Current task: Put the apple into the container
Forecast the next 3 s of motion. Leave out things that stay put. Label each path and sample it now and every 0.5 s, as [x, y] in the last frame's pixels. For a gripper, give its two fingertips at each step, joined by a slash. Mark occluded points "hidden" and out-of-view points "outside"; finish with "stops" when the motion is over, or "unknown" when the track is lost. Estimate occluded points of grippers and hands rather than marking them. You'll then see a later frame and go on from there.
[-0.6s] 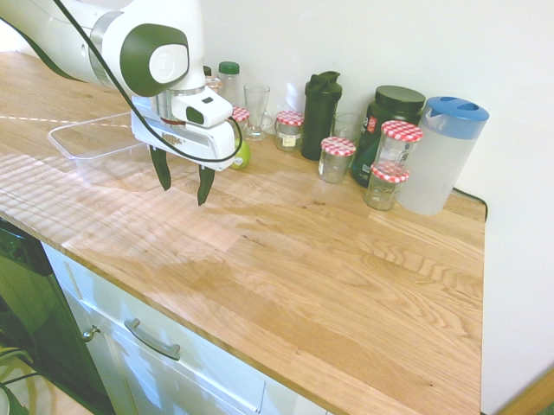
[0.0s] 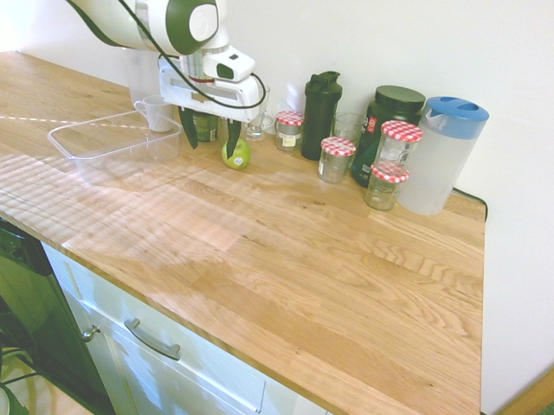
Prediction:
green apple: [236, 154] [236, 154] [221, 139] [198, 116] [176, 93] [151, 117] [135, 142]
robot gripper: [195, 148]/[229, 158] [216, 147]/[247, 154] [207, 133]/[237, 139] [185, 113]/[214, 118] [162, 92]/[191, 97] [137, 117]/[166, 122] [121, 143]/[150, 147]

